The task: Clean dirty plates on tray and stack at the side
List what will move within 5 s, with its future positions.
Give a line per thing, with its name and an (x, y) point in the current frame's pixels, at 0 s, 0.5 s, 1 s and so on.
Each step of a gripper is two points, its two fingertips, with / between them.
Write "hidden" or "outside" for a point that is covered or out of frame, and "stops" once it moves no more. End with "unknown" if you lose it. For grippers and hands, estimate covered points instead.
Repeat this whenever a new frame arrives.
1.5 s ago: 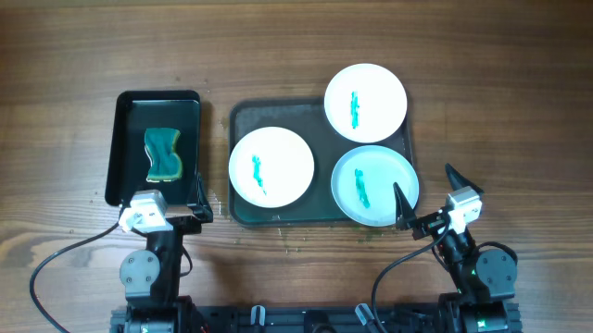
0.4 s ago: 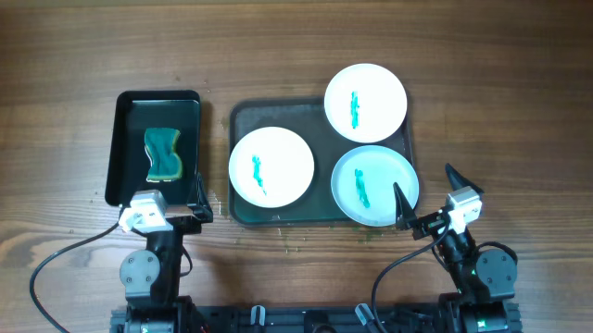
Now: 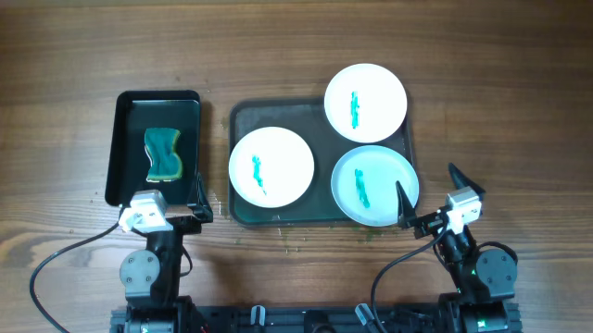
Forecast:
green and yellow sponge: (163, 154) (163, 154) (163, 154) (163, 154) (163, 154) (163, 154) (164, 157) (160, 154) (232, 153) (265, 165) (265, 167)
robot's left gripper: (148, 180)/(195, 175) (143, 183)/(192, 176) (131, 139)/(184, 127) (141, 149)/(189, 136) (142, 152)/(189, 139) (130, 156)/(169, 141) (155, 162)/(180, 155) (163, 158)/(163, 158) (235, 143)/(235, 143) (254, 166)/(254, 166) (281, 162)/(281, 162)
robot's right gripper: (399, 182)/(448, 165) (402, 173)/(453, 154) (391, 126)/(438, 109) (330, 138)/(348, 139) (309, 160)/(320, 161) (310, 162)/(310, 162) stops

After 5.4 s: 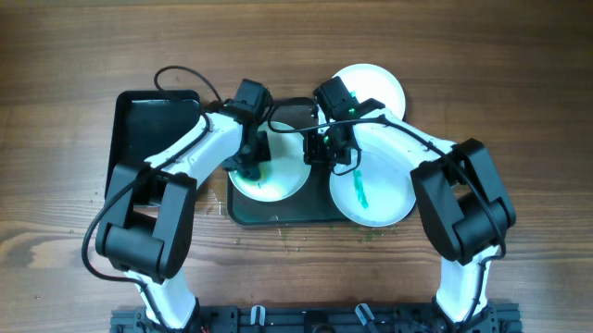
green and yellow sponge: (252, 162) (267, 168) (285, 163) (234, 153) (201, 132) (201, 132) (209, 134) (225, 136) (232, 137) stops
white plate: (270, 161) (270, 159) (269, 157) (271, 156) (287, 137) (295, 134) (325, 123) (415, 125) (463, 134) stops
light blue plate: (372, 186) (372, 186) (372, 186) (372, 186) (372, 186) (372, 186) (372, 186) (372, 186) (372, 186) (372, 186) (342, 171)
robot's left gripper: (251, 164)/(251, 164) (263, 154)/(264, 154) (289, 165)/(289, 165) (230, 161)/(230, 161) (199, 129)/(199, 129) (199, 128)/(199, 128) (199, 129)/(199, 129) (230, 133)/(230, 133) stops
robot's right gripper: (307, 163)/(307, 163) (309, 159)/(309, 159) (307, 160)/(308, 160) (305, 161)/(306, 161) (333, 129)/(333, 129) (335, 118)/(335, 118) (348, 124)/(348, 124) (493, 142)/(494, 142) (458, 166)/(472, 175) (411, 184)/(420, 186) (385, 170)/(386, 170)

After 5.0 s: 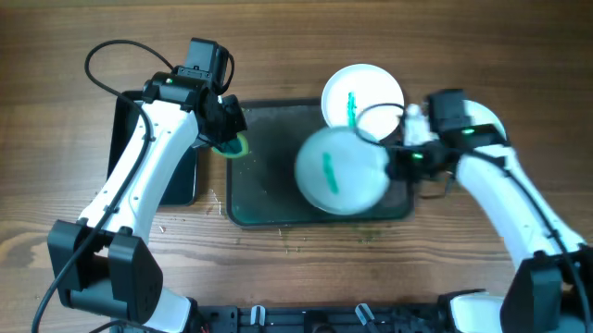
green and yellow sponge: (232, 137) (232, 137) (268, 155) (269, 160) (271, 162) (279, 165) (282, 164) (262, 148) (242, 131) (245, 129) (256, 131)
light blue plate: (342, 171) (283, 161) (281, 158) (281, 156) (281, 156) (279, 158) (281, 158) (296, 150) (312, 143) (366, 145) (436, 139)
robot's left gripper: (230, 132)/(230, 132) (230, 132)/(230, 132) (270, 157)/(271, 157) (268, 161)/(269, 161) (273, 155)/(273, 155) (251, 155)/(251, 155) (280, 153)/(280, 153) (239, 124)/(239, 124) (239, 126)/(239, 125) (253, 131)/(253, 131) (260, 129)/(260, 129)
robot's right gripper: (385, 170)/(386, 170) (316, 164)/(327, 167) (319, 164)/(319, 164) (318, 165)/(318, 165) (318, 165)/(318, 165) (316, 165)/(316, 165) (316, 165)/(316, 166) (354, 145)/(354, 145) (359, 131)/(360, 131) (454, 122)/(455, 122) (501, 139)/(516, 154)

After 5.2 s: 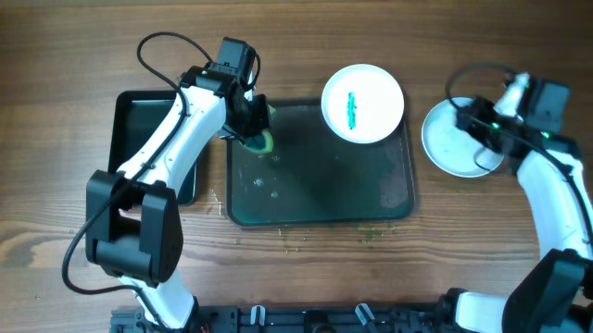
green and yellow sponge: (260, 131) (260, 131) (260, 131) (260, 131) (272, 142) (278, 150) (287, 153) (305, 152) (301, 157) (299, 156) (275, 159)
white plate: (363, 104) (361, 113) (343, 140) (330, 150) (298, 149) (291, 150) stops
robot's left gripper: (260, 129)/(260, 129) (260, 129)/(260, 129) (260, 129)/(260, 129) (260, 129)/(260, 129) (270, 134)/(271, 134) (295, 154)/(295, 154) (306, 157)/(307, 157) (272, 153)/(272, 153) (306, 148)/(306, 148) (298, 165)/(298, 165) (261, 142)/(261, 142)
robot's right gripper: (454, 108)/(473, 120) (389, 138)/(393, 140) (365, 148)/(384, 146) (369, 136)/(369, 136) (330, 159)/(331, 159) stops

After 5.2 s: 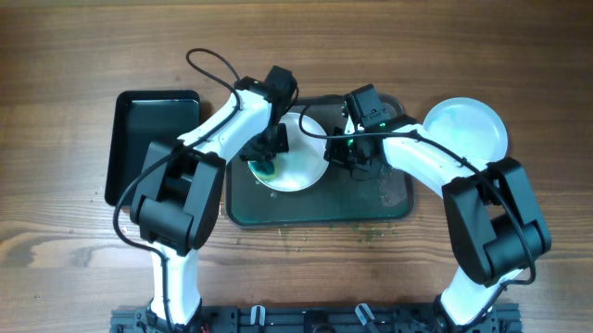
green and yellow sponge: (265, 160) (251, 135) (246, 124) (246, 124) (246, 124) (216, 138) (186, 151) (167, 158) stops
white plate: (288, 152) (320, 140) (356, 119) (338, 145) (458, 131) (464, 136) stops
robot's left gripper: (266, 160)/(266, 160) (238, 121)/(238, 121) (247, 122)/(248, 122) (247, 122)/(248, 122) (247, 122)/(248, 122) (228, 132)/(228, 132) (167, 152)/(171, 151) (128, 120)/(178, 113) stops
robot's right gripper: (328, 158)/(328, 158) (353, 142)/(353, 142) (376, 114)/(377, 114) (369, 129)/(369, 129) (510, 139)/(510, 140) (465, 118)/(490, 133) (391, 116)/(420, 119) (402, 101)/(438, 101) (426, 122)/(482, 116) (399, 180)/(446, 167) (401, 180)/(448, 166)

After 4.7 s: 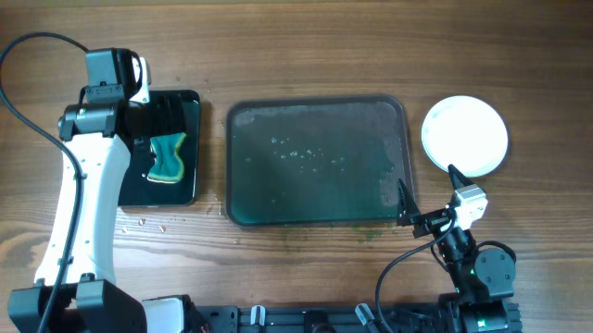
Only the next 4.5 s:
robot's left gripper: (129, 121)/(178, 114) (130, 122)/(179, 114) (158, 157)/(209, 161) (166, 175)/(215, 180) stops

